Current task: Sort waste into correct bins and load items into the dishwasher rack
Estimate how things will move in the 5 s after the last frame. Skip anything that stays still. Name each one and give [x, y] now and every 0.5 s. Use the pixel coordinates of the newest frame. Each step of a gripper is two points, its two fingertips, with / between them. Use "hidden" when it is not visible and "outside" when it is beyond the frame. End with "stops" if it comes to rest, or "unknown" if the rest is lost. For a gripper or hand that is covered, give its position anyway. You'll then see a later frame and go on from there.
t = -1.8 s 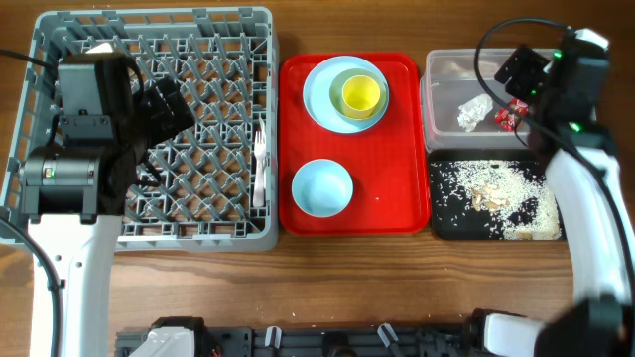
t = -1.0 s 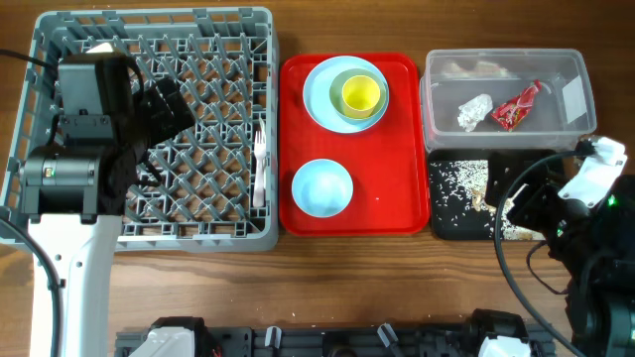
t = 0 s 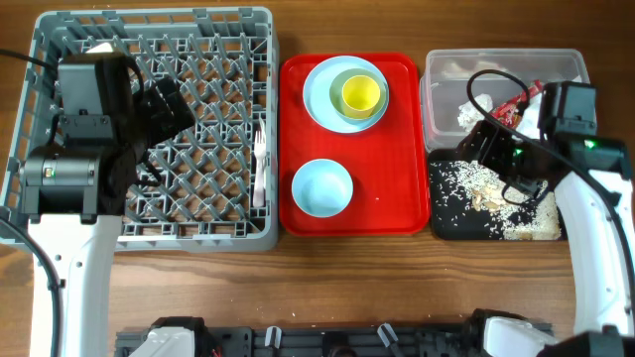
light blue bowl: [321, 187] [321, 187] [321, 187] [321, 187] [321, 188] [303, 158] [235, 35] [258, 33] [249, 50] [241, 62] [238, 66]
robot's left gripper: [115, 120]/[174, 95] [115, 120]/[174, 95] [120, 115]/[178, 91] [350, 170]/[384, 181] [344, 197]/[355, 202] [367, 168]/[367, 168] [257, 7]/[257, 7] [253, 17]/[253, 17] [237, 28]/[237, 27] [207, 47]/[207, 17] [150, 50]/[184, 15]
robot's right gripper: [459, 147]/[502, 171] [500, 150]/[553, 166] [498, 181]/[552, 196] stops

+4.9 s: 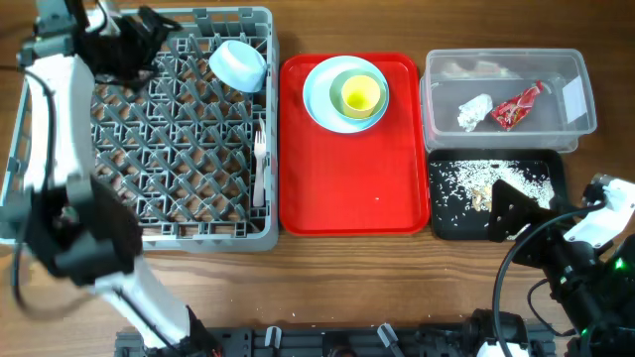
yellow cup: [361, 95] [361, 95] hidden hidden [280, 134] [264, 179] [231, 195] [226, 193] [225, 191] [211, 210] [210, 216]
robot's left gripper: [162, 67]/[183, 29] [290, 60]/[290, 60] [386, 93]/[399, 100] [373, 105]/[378, 108] [311, 97]/[311, 97] [270, 179]/[270, 179] [216, 193]/[216, 193] [226, 182]/[226, 182] [215, 202]/[228, 185] [163, 173]/[200, 157] [348, 108]/[361, 111]

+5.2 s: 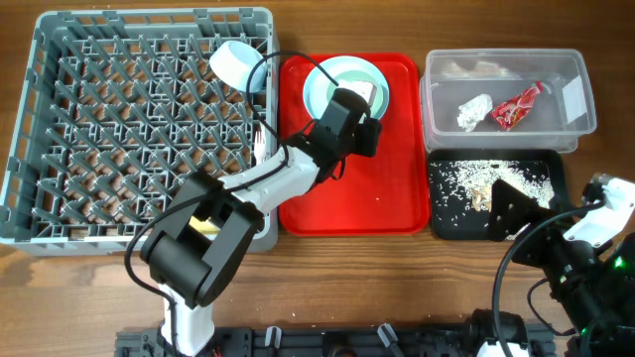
pale green bowl: [356, 96] [356, 96] [356, 96] [311, 99] [241, 109] [239, 119] [237, 123] stops
light blue plate: [345, 94] [345, 94] [345, 94] [345, 94] [345, 94] [345, 94] [345, 94] [345, 94] [359, 147] [359, 149] [363, 155]
robot's left gripper: [364, 122]/[379, 125] [382, 93]/[395, 98] [375, 108]/[380, 110] [345, 50]/[345, 50] [224, 93]/[224, 93] [230, 103]/[230, 103] [185, 120]/[181, 97] [351, 80]/[371, 85] [377, 175]/[377, 175] [313, 134]/[333, 138] [322, 146]/[322, 146]

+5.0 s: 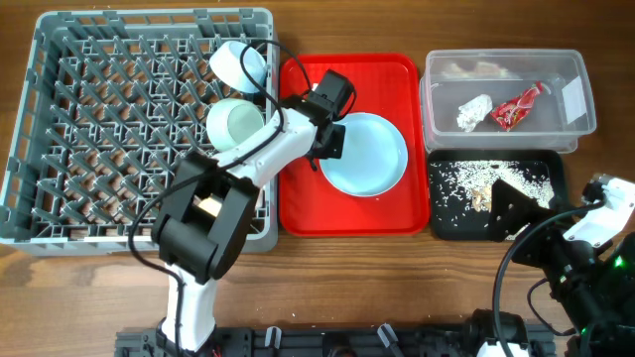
light blue plate: [363, 155] [230, 78] hidden hidden hidden [186, 86] stops
robot's left gripper: [322, 146]/[322, 146] [149, 35]/[149, 35] [157, 39]/[157, 39] [159, 46]/[170, 55] [150, 23]/[218, 31] [178, 24]/[245, 33] [178, 25]/[245, 34] [178, 25]/[245, 34] [178, 25]/[245, 34] [117, 92]/[197, 98] [155, 170]/[218, 186]
robot's right gripper: [496, 183]/[551, 198] [496, 183]/[551, 198] [496, 183]/[551, 198] [496, 183]/[551, 198] [496, 183]/[551, 198] [496, 183]/[551, 198] [512, 173]/[581, 167] [453, 179]/[506, 174] [448, 183]/[499, 179] stops

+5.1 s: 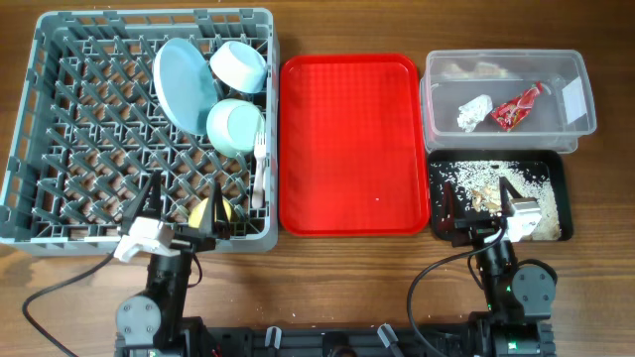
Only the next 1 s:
robot's left gripper: [155, 172]/[213, 181] [152, 194]/[198, 181] [152, 194]/[198, 181]

